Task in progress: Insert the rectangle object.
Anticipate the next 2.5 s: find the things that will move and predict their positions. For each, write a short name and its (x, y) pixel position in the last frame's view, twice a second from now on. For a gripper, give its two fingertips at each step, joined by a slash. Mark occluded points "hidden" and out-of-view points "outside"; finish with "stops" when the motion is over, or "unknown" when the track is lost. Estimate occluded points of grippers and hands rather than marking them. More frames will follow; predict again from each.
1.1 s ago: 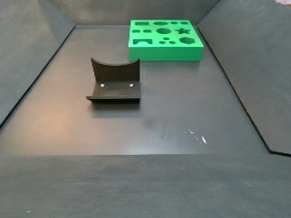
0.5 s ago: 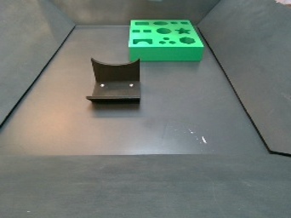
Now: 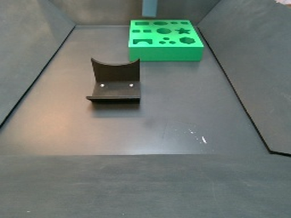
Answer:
blue rectangular block: (150, 8) (141, 11) (139, 11) (139, 12) (142, 13) (145, 15)
robot gripper: outside (132, 6)/(149, 6) (131, 6)/(148, 6) (131, 7)/(148, 7) (134, 10)/(151, 11) (136, 13)/(154, 13)

